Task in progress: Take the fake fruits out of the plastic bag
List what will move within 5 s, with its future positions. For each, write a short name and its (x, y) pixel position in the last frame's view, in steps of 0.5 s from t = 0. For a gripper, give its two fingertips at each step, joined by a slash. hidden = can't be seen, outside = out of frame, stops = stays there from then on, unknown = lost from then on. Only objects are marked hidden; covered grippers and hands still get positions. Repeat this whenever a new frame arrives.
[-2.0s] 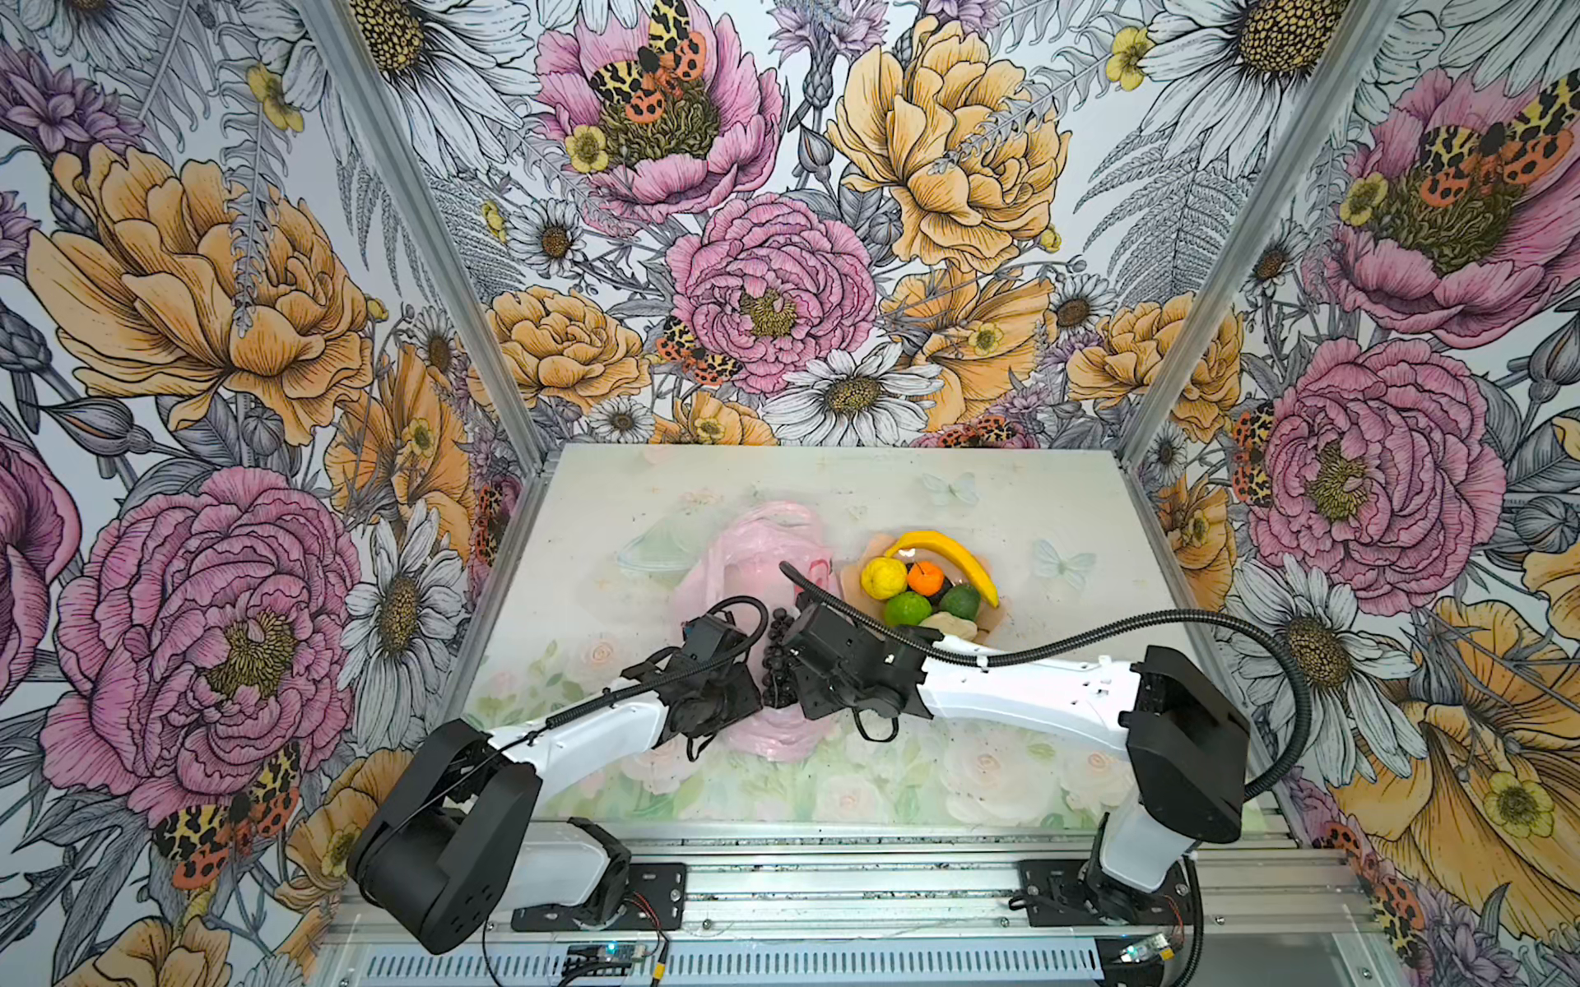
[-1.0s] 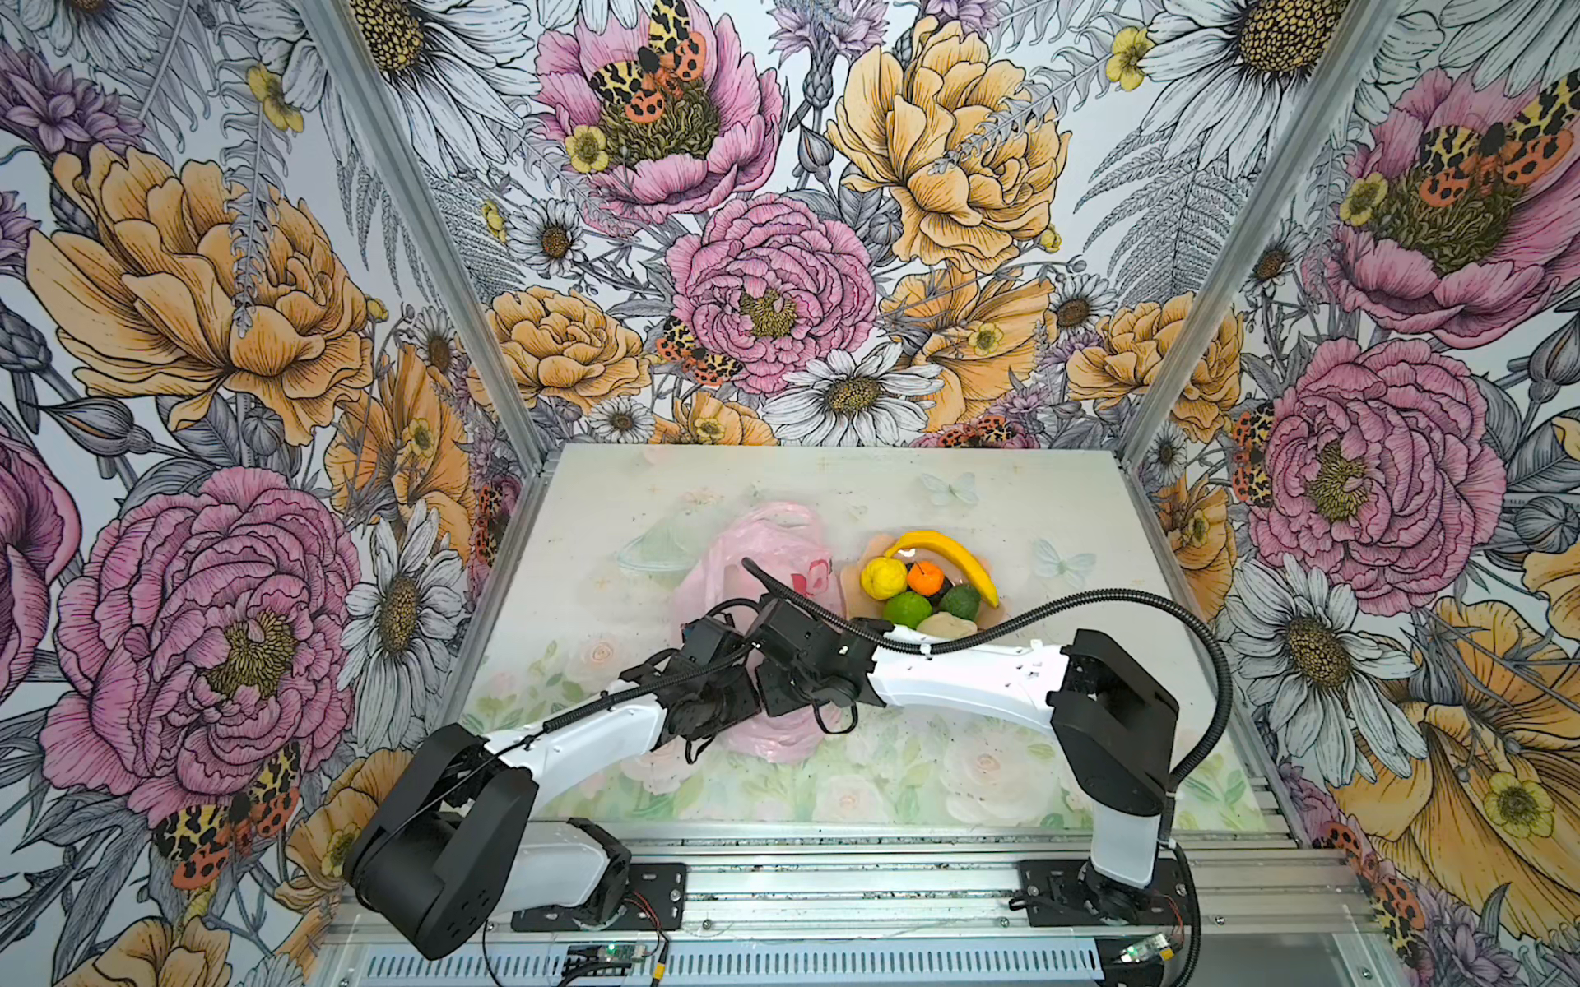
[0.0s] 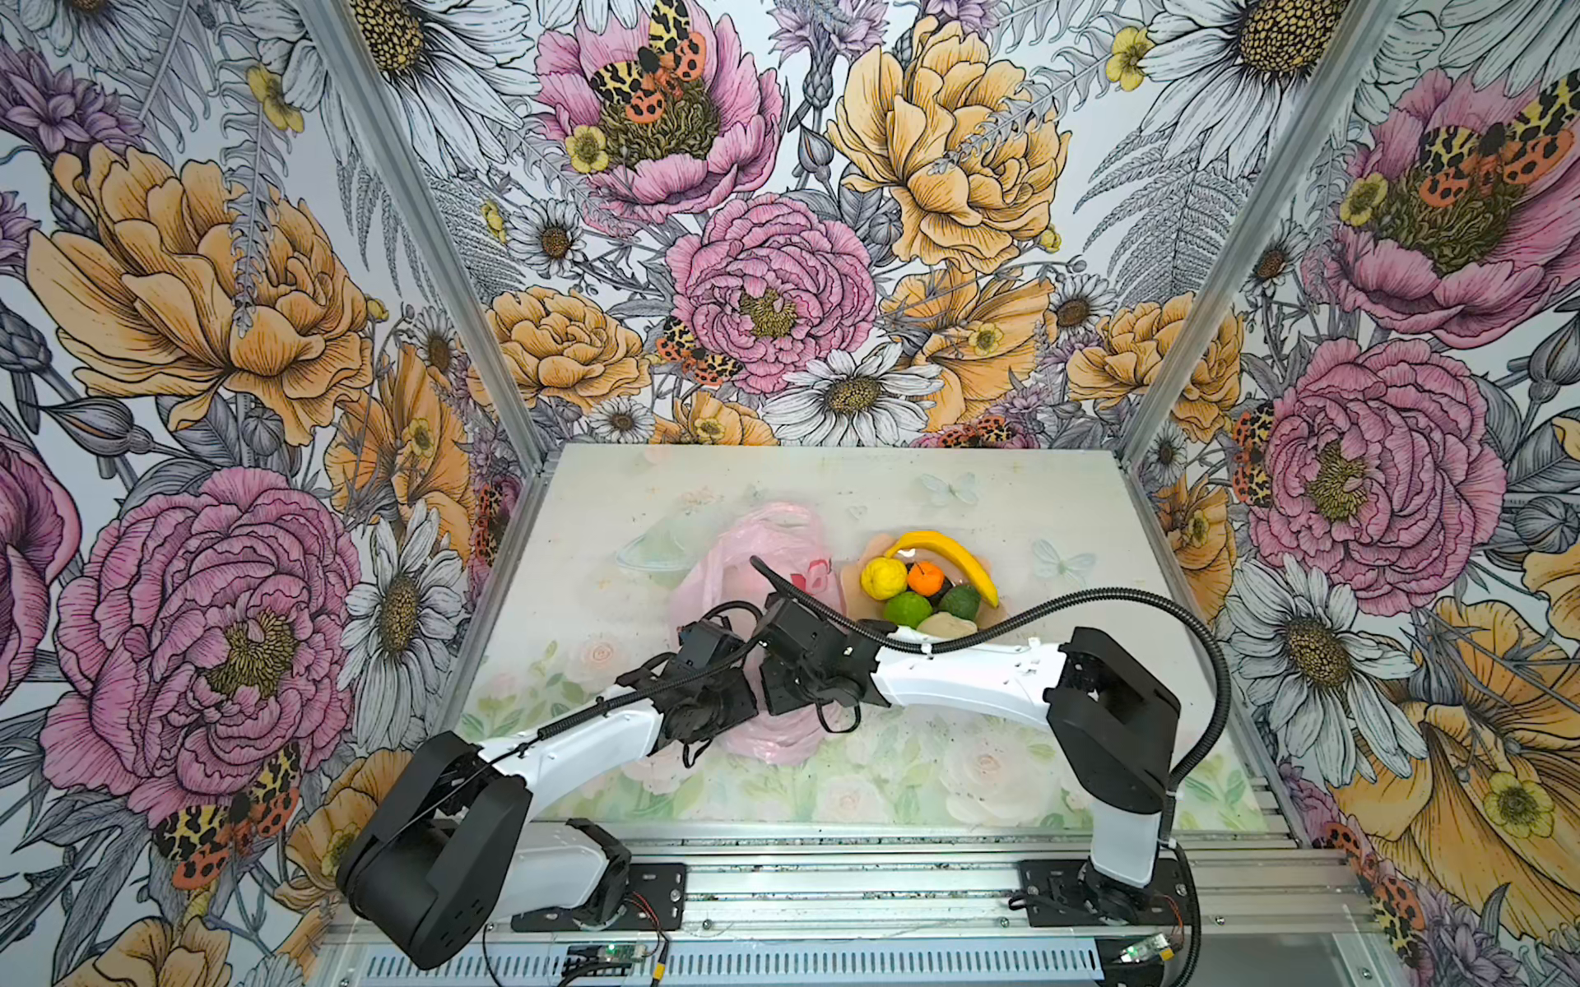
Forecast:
dark grape bunch: hidden (783, 669) (775, 659) (813, 632) (852, 605) (890, 615) (900, 619) (889, 621) (882, 619) stops
robot's right gripper: (777, 683)/(779, 683) (776, 665)/(778, 665) (775, 640)/(777, 640) (801, 590)/(803, 590) (858, 546)/(860, 545) (910, 545)/(912, 545) (918, 567)/(920, 566) (897, 568)/(899, 568) (888, 550)/(890, 549) (877, 542)/(878, 542) (871, 539)/(873, 539)

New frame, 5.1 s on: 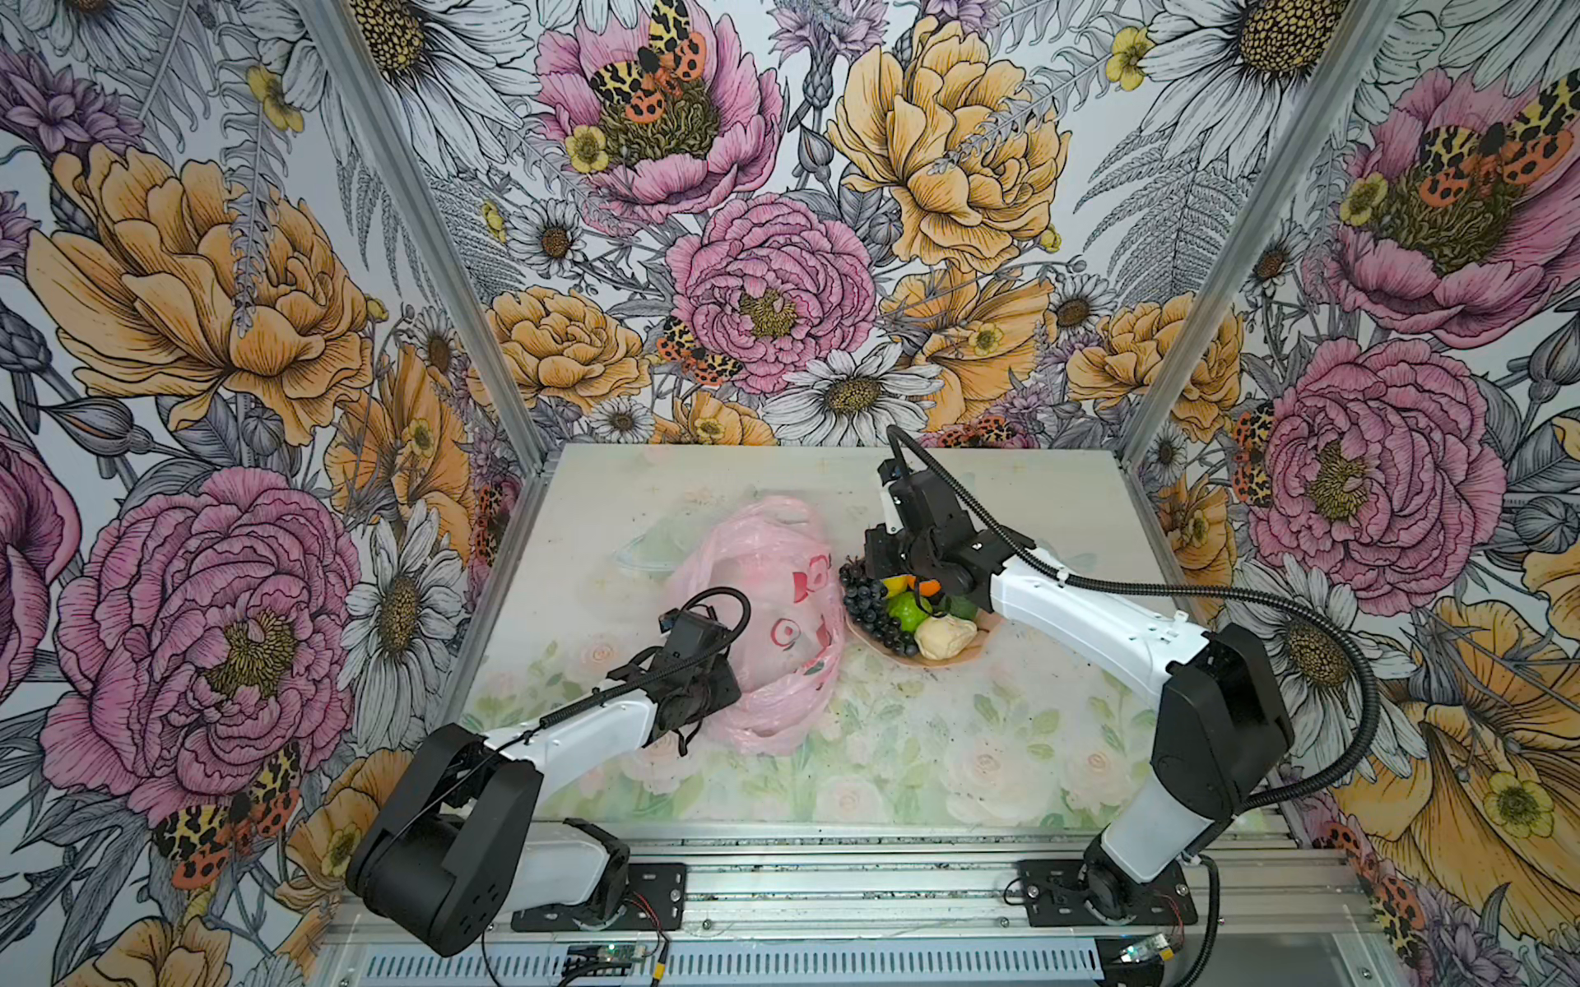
pink plastic bag: (758, 624) (756, 627) (754, 630) (756, 620) (773, 559) (804, 512) (842, 493) (845, 491) (842, 491) (840, 489) (831, 485)
dark grape bunch: (876, 607) (876, 606) (876, 605) (876, 605) (876, 605) (876, 605) (876, 605) (876, 605) (876, 605) (865, 605) (836, 608)
peach-coloured bowl of fake fruit: (921, 597) (921, 597) (921, 597) (921, 597) (921, 597) (921, 597) (921, 597) (921, 597) (921, 597) (907, 597) (876, 595)
robot's left gripper: (709, 693)/(730, 682) (707, 695)/(728, 685) (705, 698)/(724, 688) (701, 701)/(719, 692) (680, 628)/(693, 621) (738, 518)/(746, 518) (774, 479)/(797, 490) (762, 460)/(810, 475) (714, 456)/(771, 453) (672, 518)/(731, 502) (639, 553)/(698, 529)
robot's right gripper: (870, 542)/(872, 542) (880, 544)/(882, 544) (889, 546)/(891, 546) (883, 549)/(895, 548) (917, 524)/(951, 525) (986, 556)/(1024, 566) (1011, 568)/(1064, 599) (995, 565)/(1035, 602) (965, 571)/(1001, 603) (933, 564)/(966, 589) (899, 567)/(930, 588)

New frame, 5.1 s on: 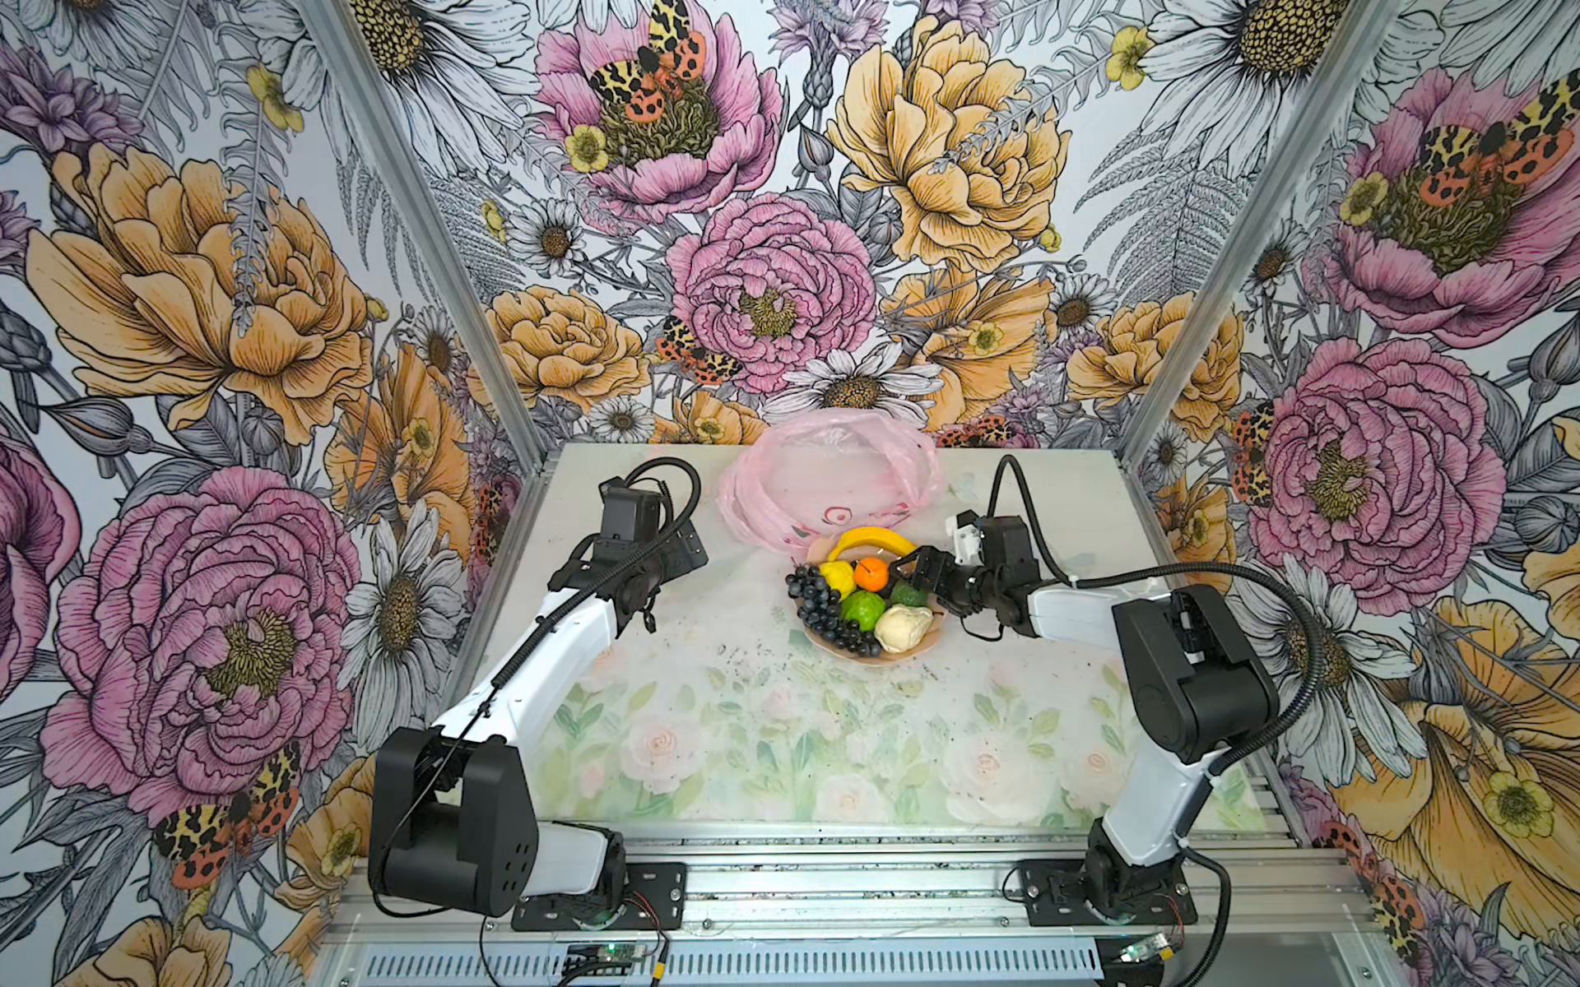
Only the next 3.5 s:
robot's left gripper: (633, 564)/(691, 538) (622, 571)/(678, 542) (594, 568)/(650, 531) (554, 577)/(618, 549) (587, 579)/(651, 569) (576, 580)/(638, 567) stops
robot's right gripper: (889, 568)/(920, 588) (874, 564)/(908, 586) (916, 545)/(958, 567) (1009, 527)/(1070, 545) (1030, 555)/(1097, 564) (1040, 563)/(1106, 571) (1034, 580)/(1096, 587) (1029, 573)/(1091, 579)

